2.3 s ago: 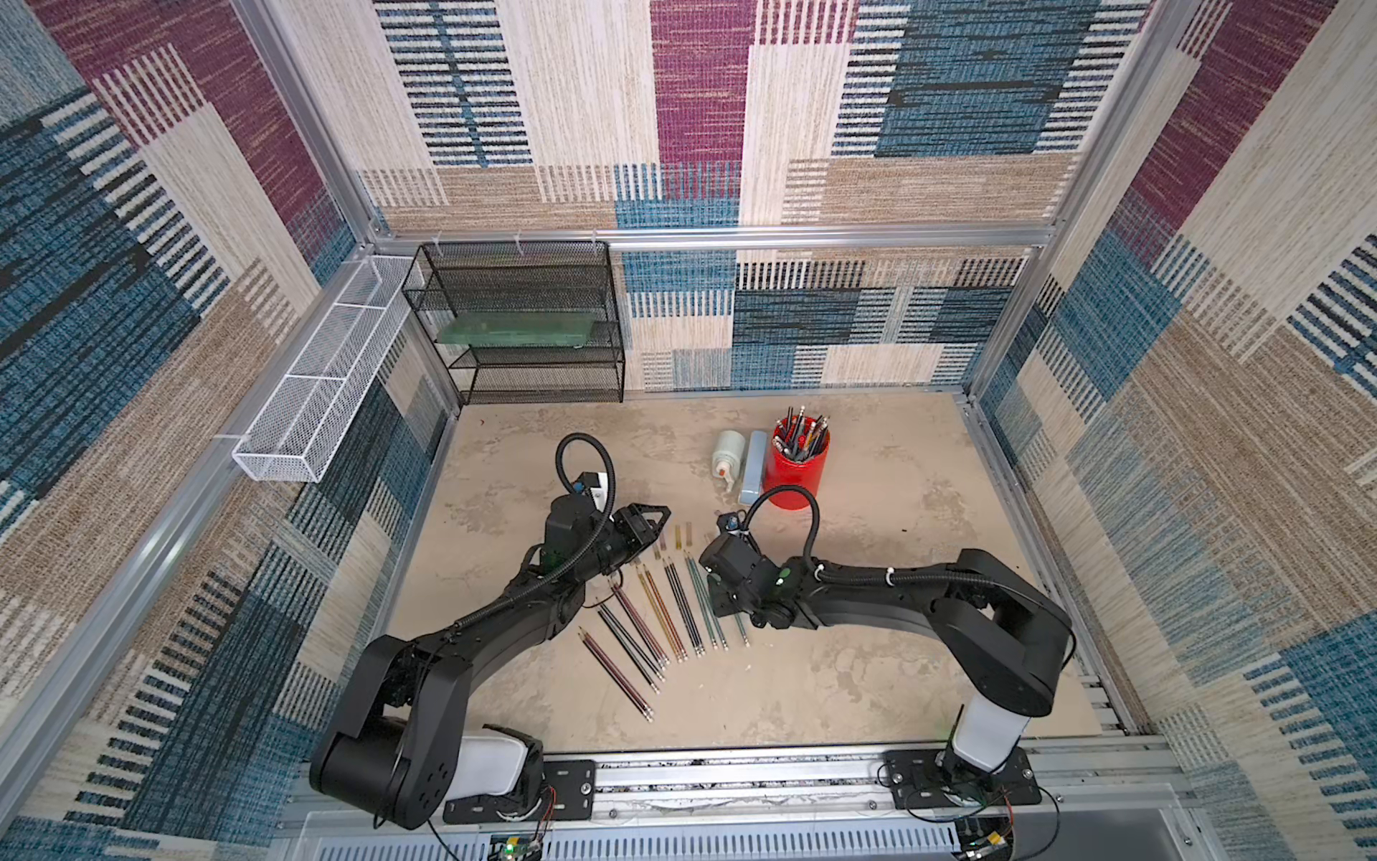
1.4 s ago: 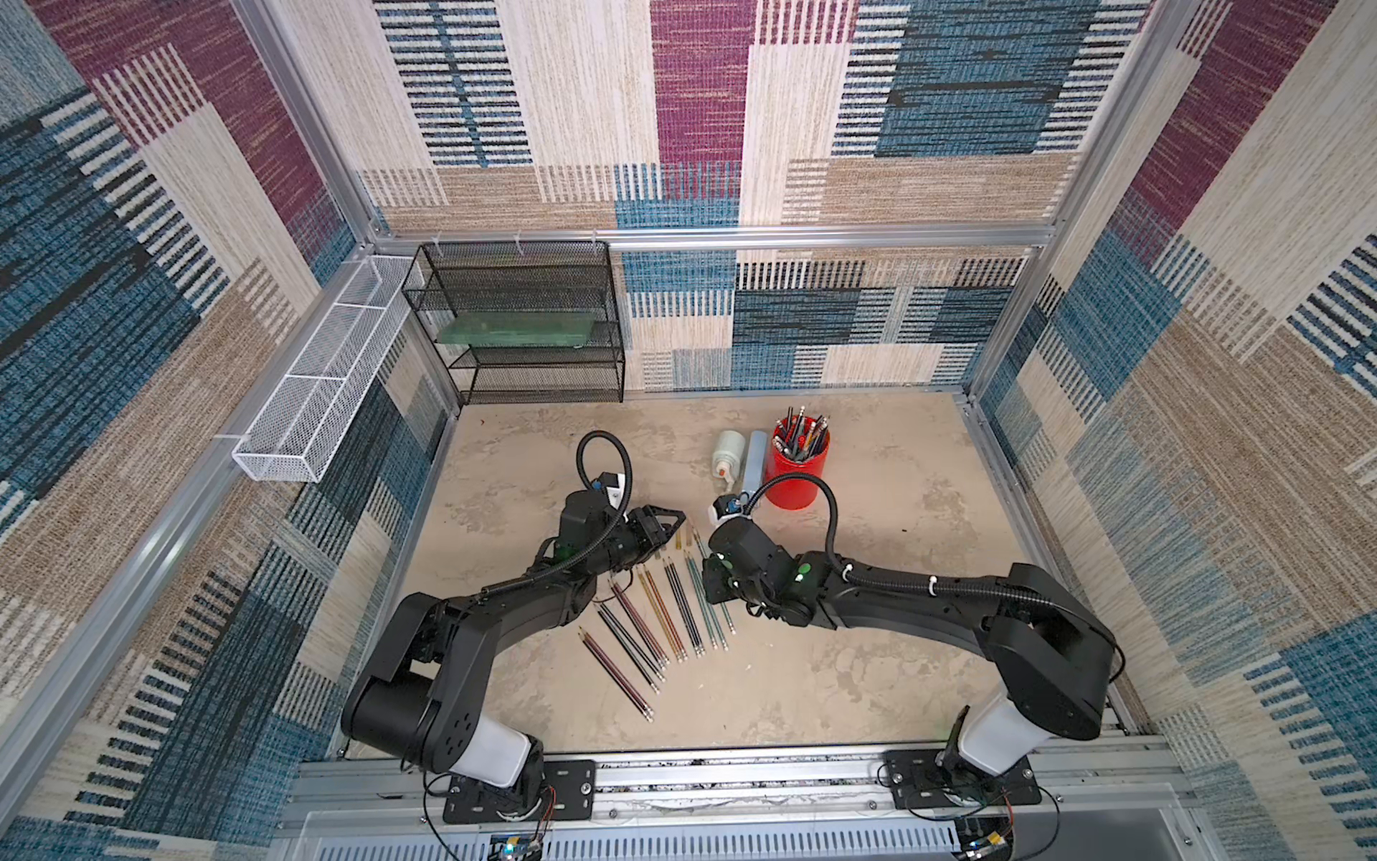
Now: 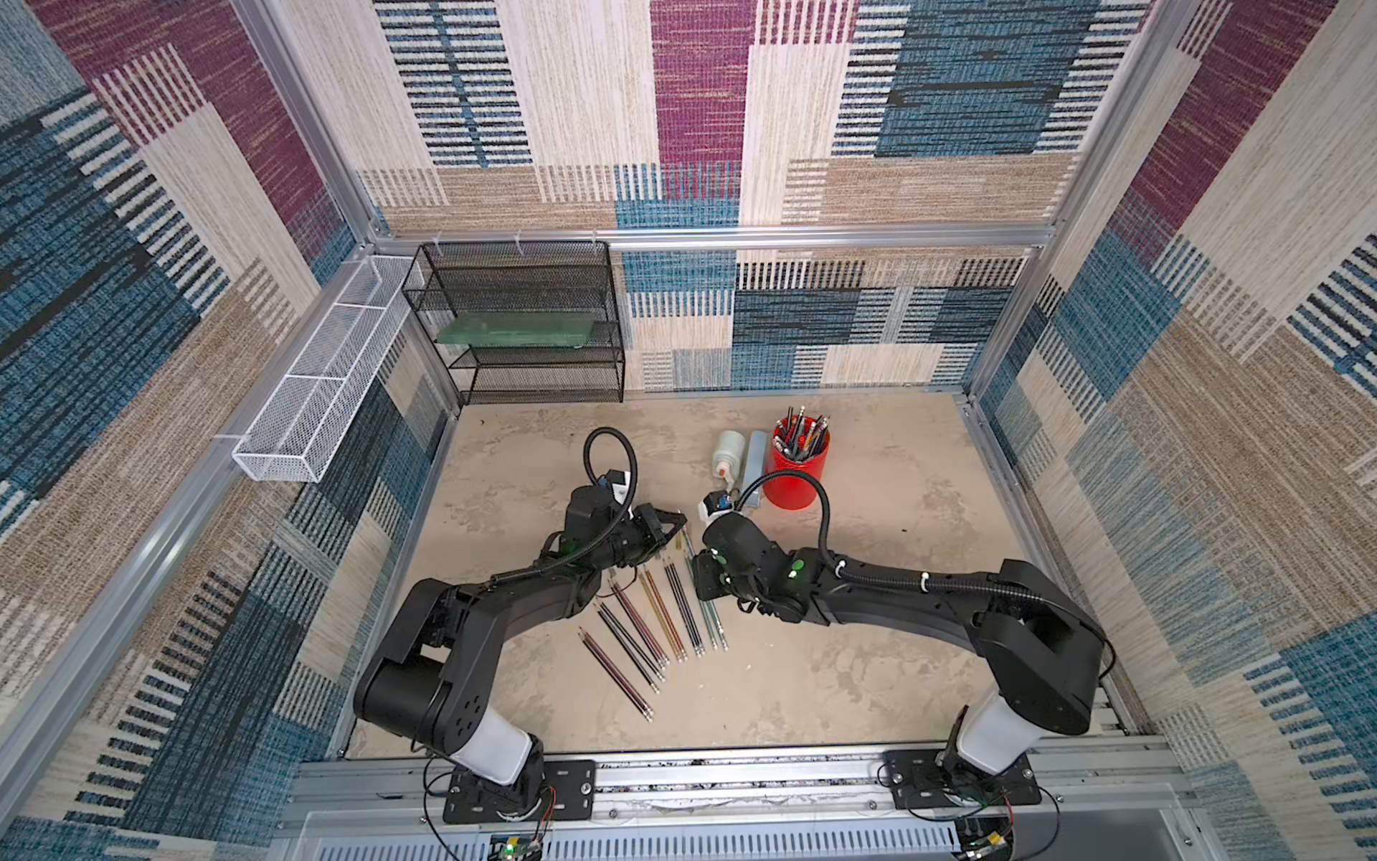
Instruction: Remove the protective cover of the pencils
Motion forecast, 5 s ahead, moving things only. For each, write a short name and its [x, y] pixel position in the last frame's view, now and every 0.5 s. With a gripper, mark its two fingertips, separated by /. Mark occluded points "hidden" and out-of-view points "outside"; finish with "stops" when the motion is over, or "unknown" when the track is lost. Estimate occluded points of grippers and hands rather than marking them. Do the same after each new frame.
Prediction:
green pencil: [704, 581] [703, 581] [702, 581] [701, 581] [708, 592] [723, 604] stops
robot's left gripper: [683, 521]/[685, 519] [684, 522]/[687, 520] [684, 522]/[686, 520] [682, 521]/[684, 519] [681, 522]/[683, 519] [680, 520]/[682, 518] [676, 519]/[679, 516] [686, 524]/[689, 522] [707, 531]/[710, 529] stops
robot's right gripper: [693, 563]/[697, 562] [691, 559]/[695, 558] [687, 558]/[693, 556] [685, 558]/[689, 557] [693, 577]/[697, 576] [709, 585]/[713, 584] [727, 584]/[730, 584] [722, 588]/[726, 587] [720, 585]/[726, 584] [719, 583]/[728, 582] [723, 565]/[734, 564]

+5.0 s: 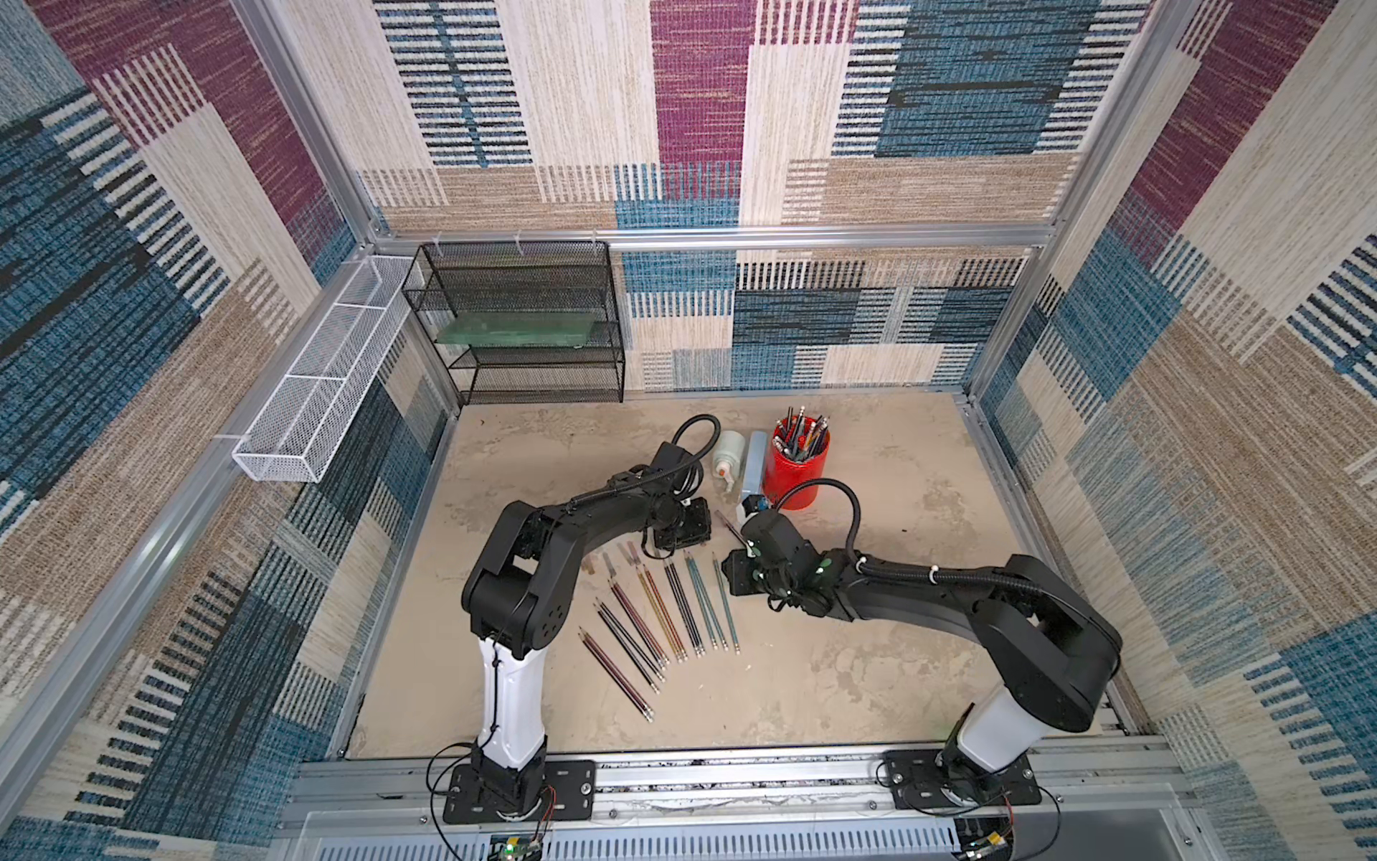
robot's left gripper: [706, 539]/[710, 537] [702, 539]/[706, 538] [701, 540]/[709, 537] [703, 539]/[710, 536] [704, 539]/[712, 536] [698, 541]/[711, 538] [696, 537]/[711, 533] [689, 524]/[704, 520] stops
robot's right gripper: [723, 565]/[734, 564] [747, 538]/[762, 538] [749, 546]/[764, 547] [743, 545]/[756, 545] [744, 546]/[750, 546] [745, 550]/[747, 550] [753, 553]/[754, 553] stops

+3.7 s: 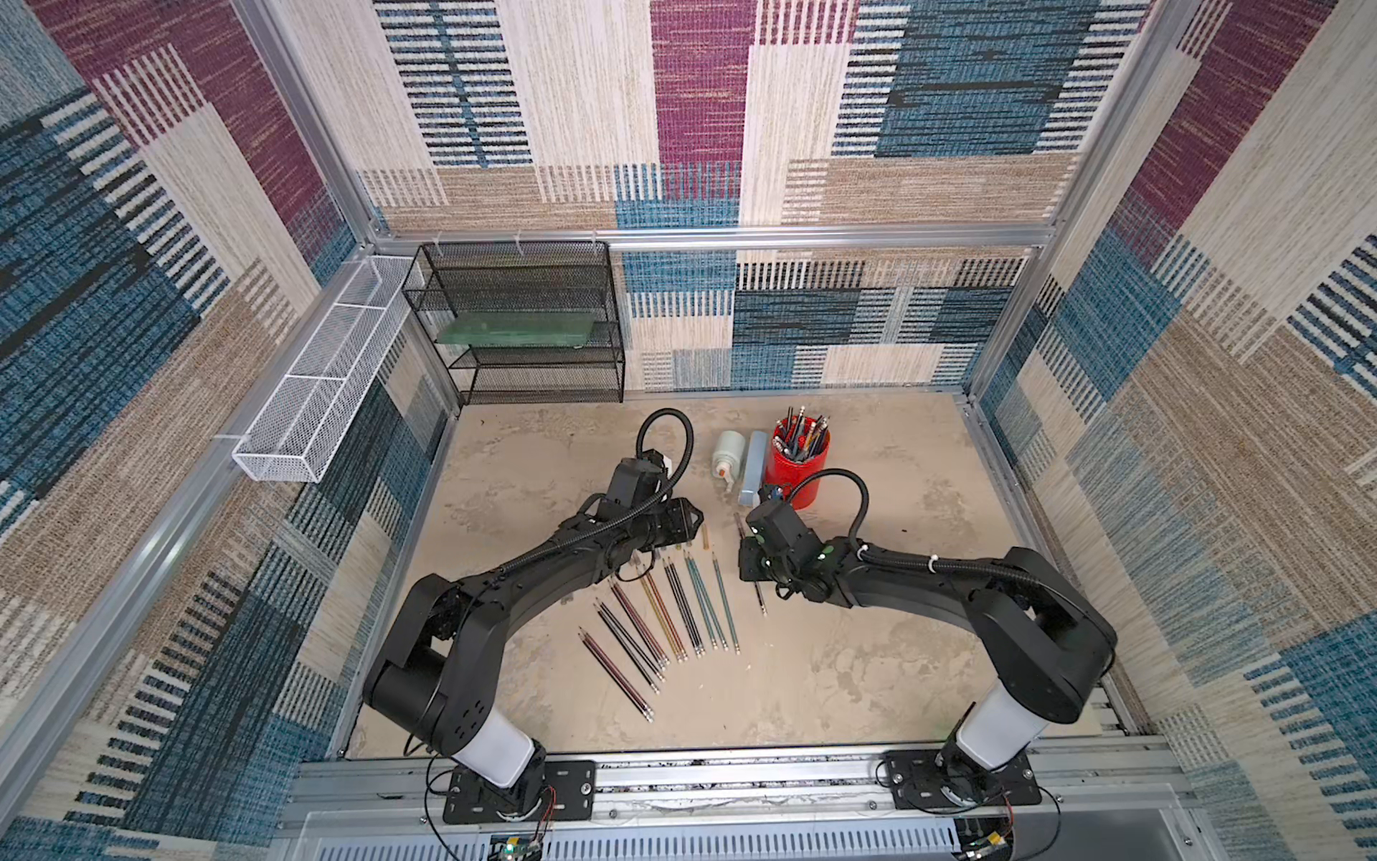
dark pencil: [753, 570] [754, 573] [754, 575] [755, 577] [729, 575] [722, 584] [718, 589] [716, 590] [716, 589] [719, 588] [730, 589]
translucent grey pencil cap: [740, 523] [741, 525] [742, 527] [742, 530] [714, 527] [705, 535] [700, 538] [699, 538] [699, 536] stops
robot's right gripper: [740, 552]/[752, 552] [747, 560]/[758, 559] [749, 557]/[753, 556] [745, 558]/[749, 558] [722, 557]/[725, 556] [707, 557]/[710, 556] [704, 555]/[707, 554] [696, 551]/[709, 549] [700, 551]/[703, 550] [699, 553]/[702, 553] [696, 571]/[700, 571]

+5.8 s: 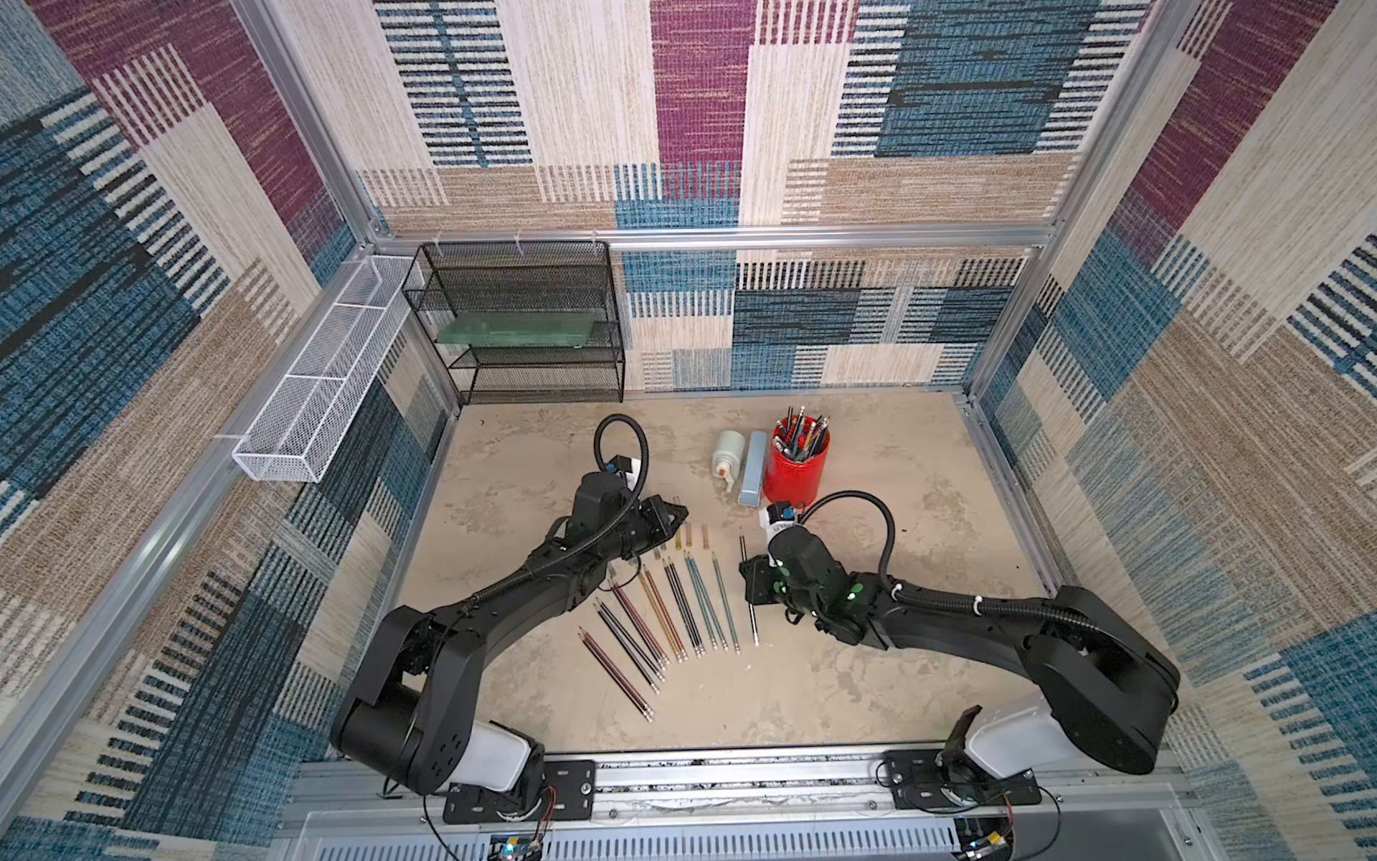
translucent grey pencil cap: [682, 519] [690, 520] [704, 525] [713, 528] stops
robot's left gripper: [683, 513]/[685, 511] [689, 520]/[692, 518] [704, 524]/[707, 522] [715, 527]/[718, 525] [718, 533]/[722, 532] [719, 537]/[723, 536] [715, 537]/[718, 537] [714, 540]/[719, 539] [713, 540]/[720, 539] [713, 538]/[721, 537] [690, 525]/[705, 523]

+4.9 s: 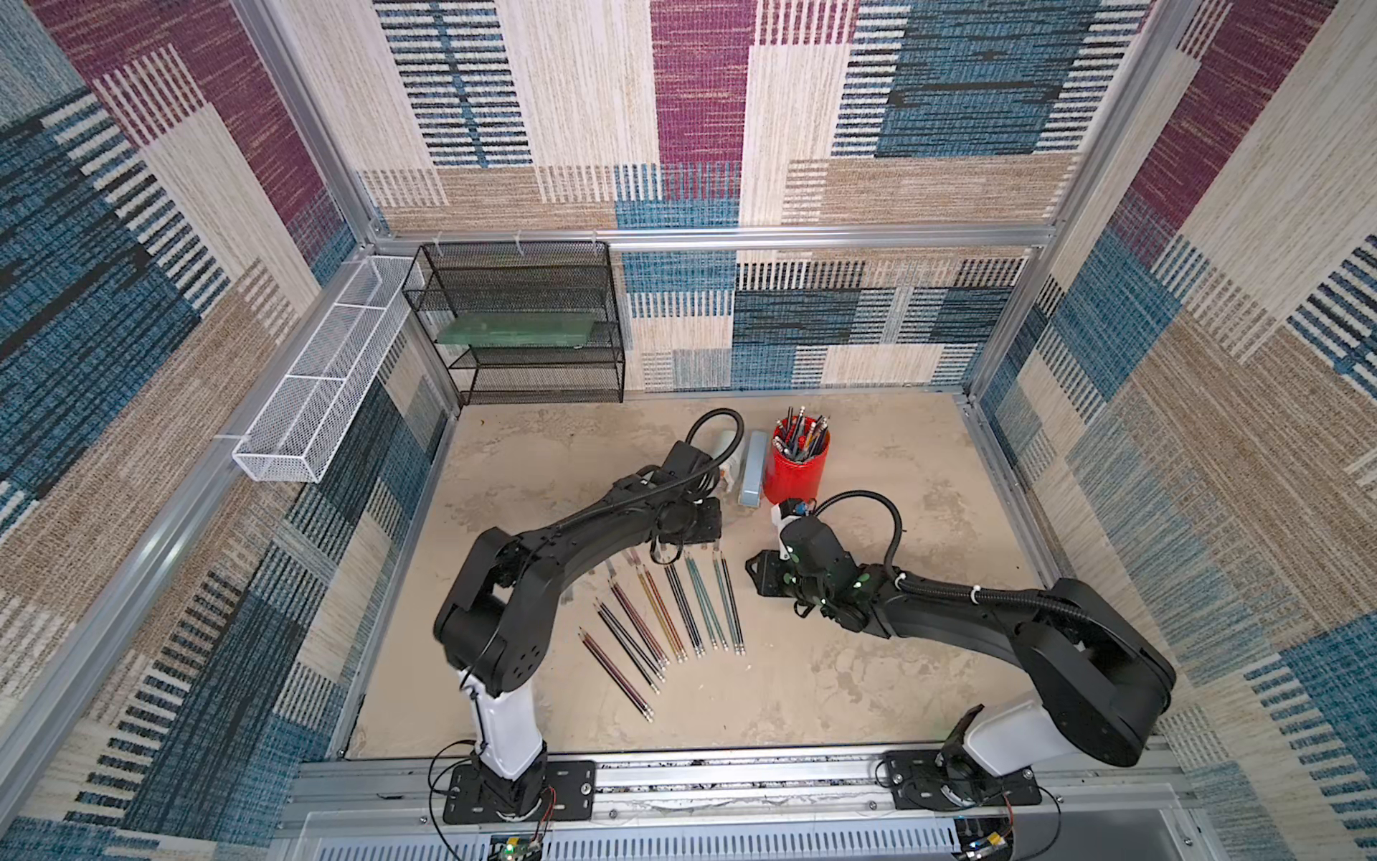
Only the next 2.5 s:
robot's left gripper: [706, 529]/[717, 528] [536, 548]/[591, 526] [464, 571]/[518, 543] [492, 528]/[545, 514] [504, 524]/[557, 515] [504, 525]/[557, 515]
robot's right gripper: [747, 563]/[758, 564] [810, 473]/[852, 492] [924, 489]/[972, 516] [924, 495]/[974, 515] [901, 496]/[953, 505] [900, 496]/[951, 504]

